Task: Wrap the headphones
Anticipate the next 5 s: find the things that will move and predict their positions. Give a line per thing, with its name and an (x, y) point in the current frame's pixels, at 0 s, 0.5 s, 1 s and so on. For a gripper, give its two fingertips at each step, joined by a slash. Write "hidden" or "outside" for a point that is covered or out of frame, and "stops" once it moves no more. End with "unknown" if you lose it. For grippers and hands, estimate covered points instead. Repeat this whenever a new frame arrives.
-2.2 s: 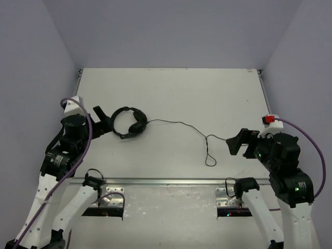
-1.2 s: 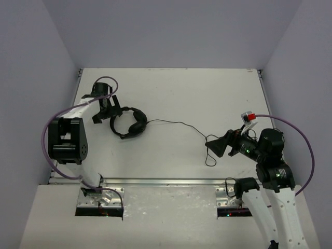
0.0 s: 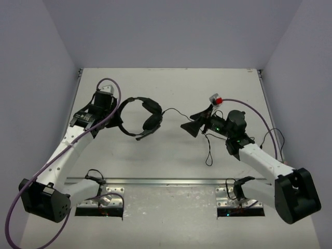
black headphones: (141, 118) (142, 114) (138, 103) (124, 88) (108, 82) (102, 82) (105, 81) (108, 82) (112, 86) (120, 90) (118, 92)
black headphone cable: (215, 137) (210, 136) (195, 130) (173, 131) (162, 140) (162, 142) (157, 140) (157, 137) (166, 133) (168, 135) (168, 137)
robot's left gripper: (120, 121)/(121, 121) (123, 117)/(123, 117) (117, 108)/(118, 108) (112, 103)/(113, 102) (100, 104)/(100, 103) (92, 106)/(93, 105) (96, 100)/(96, 100) (97, 102)/(97, 102) (101, 107)/(101, 107) (108, 112)/(109, 112) (105, 111)/(105, 110)
robot's right gripper: (181, 124)/(190, 116) (179, 119)/(187, 113) (177, 120)/(178, 120) (148, 118)/(148, 118) (130, 133)/(131, 132) (132, 135)/(132, 135) (130, 135)/(130, 135) (122, 139)/(122, 139) (117, 113)/(117, 113) (134, 121)/(134, 121) (125, 121)/(125, 121)

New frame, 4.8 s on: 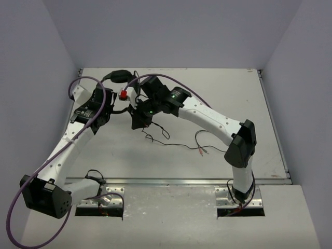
black headphones: (119, 91) (118, 93) (117, 90) (113, 85) (108, 85) (112, 90) (126, 97) (151, 116) (163, 119) (162, 122) (156, 118)
black headphone cable: (169, 137) (168, 136) (173, 141) (169, 142) (164, 143) (164, 143) (169, 138) (184, 137) (188, 140) (188, 142) (186, 141)
robot's left gripper: (105, 109)/(105, 109) (105, 111)/(105, 111) (104, 108)/(104, 108) (103, 105)/(103, 105) (99, 109)/(99, 108) (100, 114)/(101, 113) (112, 108)/(113, 108) (132, 121)/(133, 120) (143, 122)/(144, 122) (140, 119)/(141, 119) (132, 116)/(133, 116)
robot's right gripper: (133, 128)/(133, 127) (123, 124)/(123, 124) (137, 144)/(137, 143) (131, 139)/(131, 139) (120, 143)/(120, 143) (120, 141)/(120, 140) (126, 121)/(126, 120) (151, 123)/(151, 122) (167, 118)/(168, 117) (164, 122)/(164, 121) (156, 121)/(157, 121)

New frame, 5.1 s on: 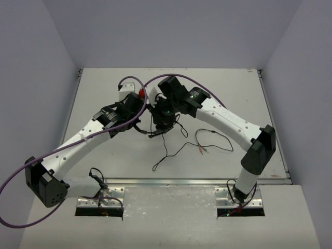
black headphones: (155, 117) (156, 119) (160, 129) (162, 136) (165, 131) (159, 98) (133, 49) (121, 64) (141, 92) (162, 114) (178, 123)
black headphone cable: (186, 141) (186, 141) (190, 141) (193, 139) (189, 134) (181, 126) (164, 121) (159, 128) (171, 133) (180, 129) (194, 126)
robot's left gripper: (131, 116)/(132, 116) (135, 118)/(136, 118) (138, 128)/(139, 128) (144, 132)/(145, 132) (145, 125)/(146, 126) (138, 99)/(138, 99) (113, 62)/(114, 62) (98, 76)/(98, 75) (106, 95)/(107, 95) (135, 113)/(136, 113) (164, 118)/(165, 119)
robot's right gripper: (155, 122)/(155, 121) (155, 114)/(155, 114) (167, 115)/(169, 112) (176, 111)/(178, 107) (176, 110)/(179, 106) (164, 113)/(164, 113) (160, 141)/(161, 141) (157, 147)/(157, 147) (146, 130)/(146, 130) (168, 96)/(168, 96) (203, 80)/(203, 80)

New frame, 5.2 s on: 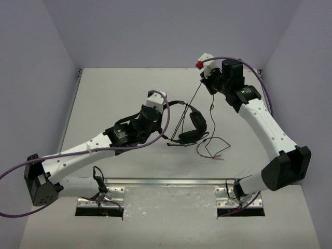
black headphones: (183, 123) (178, 111) (176, 84) (158, 45) (130, 40) (119, 66) (141, 104) (171, 126) (182, 134) (174, 124) (163, 108)
black headphone cable: (200, 126) (191, 125) (180, 105) (159, 75) (140, 81) (133, 99) (153, 116) (179, 116) (193, 114) (186, 114) (175, 112)
robot's left gripper: (160, 115)/(161, 115) (153, 101)/(155, 101) (166, 87)/(167, 87) (131, 57)/(132, 56) (99, 47)/(100, 46) (96, 75)/(96, 75) (122, 107)/(123, 106) (143, 121)/(144, 121) (162, 131)/(163, 131) (154, 116)/(155, 116) (133, 97)/(134, 97)
robot's right gripper: (205, 81)/(205, 81) (180, 89)/(180, 88) (155, 101)/(156, 100) (142, 128)/(142, 127) (152, 150)/(152, 150) (143, 155)/(143, 154) (151, 97)/(151, 97) (181, 67)/(181, 67) (204, 72)/(205, 71) (185, 84)/(185, 84) (177, 89)/(177, 89)

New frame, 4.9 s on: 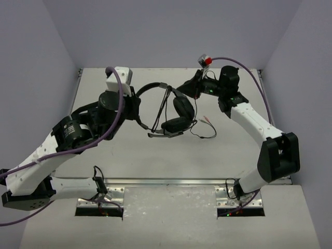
black headphones: (165, 110) (158, 101) (159, 87) (153, 86) (152, 71) (164, 71) (156, 80) (143, 80) (141, 93) (149, 107) (165, 124)
black headphone cable: (176, 113) (170, 107) (169, 99) (163, 96) (159, 82) (164, 88) (157, 101) (147, 105) (146, 114) (155, 119) (170, 125)
robot's left gripper: (137, 98)/(139, 99) (129, 91)/(130, 91) (127, 79)/(129, 78) (119, 85)/(120, 85) (123, 73)/(124, 72) (137, 71)/(138, 70) (132, 85)/(133, 84) (121, 86)/(122, 85) (116, 99)/(117, 99) (129, 111)/(130, 110) (146, 122)/(147, 122)
robot's right gripper: (177, 88)/(178, 88) (170, 102)/(170, 101) (168, 106)/(168, 106) (178, 101)/(178, 101) (172, 110)/(172, 109) (158, 129)/(159, 129) (152, 143)/(152, 141) (155, 155)/(155, 155) (153, 139)/(153, 139) (164, 105)/(164, 104) (185, 87)/(186, 87)

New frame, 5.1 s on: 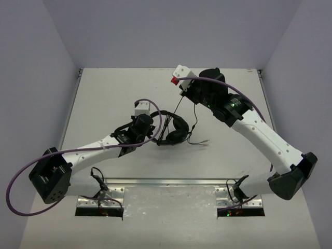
black headphones: (169, 128) (172, 128) (172, 123) (171, 115) (172, 115) (171, 106) (165, 85) (159, 64) (152, 76) (147, 98) (167, 115)
black headphone cable: (173, 127) (177, 125) (179, 120) (174, 113) (172, 113) (168, 106) (162, 91) (155, 76) (149, 87) (146, 106) (162, 115)
robot's left gripper: (147, 123)/(148, 123) (154, 129)/(155, 130) (150, 112)/(151, 112) (147, 104)/(148, 104) (147, 105)/(149, 105) (150, 103)/(151, 103) (139, 85)/(141, 85) (134, 70)/(135, 69) (121, 68)/(122, 67) (120, 97)/(121, 96) (148, 109)/(149, 109)
robot's right gripper: (188, 87)/(188, 87) (201, 86)/(202, 86) (192, 109)/(200, 103) (188, 110)/(195, 104) (183, 125)/(190, 116) (169, 116)/(174, 110) (157, 130)/(158, 129) (145, 148)/(145, 147) (144, 152)/(144, 152) (144, 138)/(144, 137) (165, 100)/(165, 100)

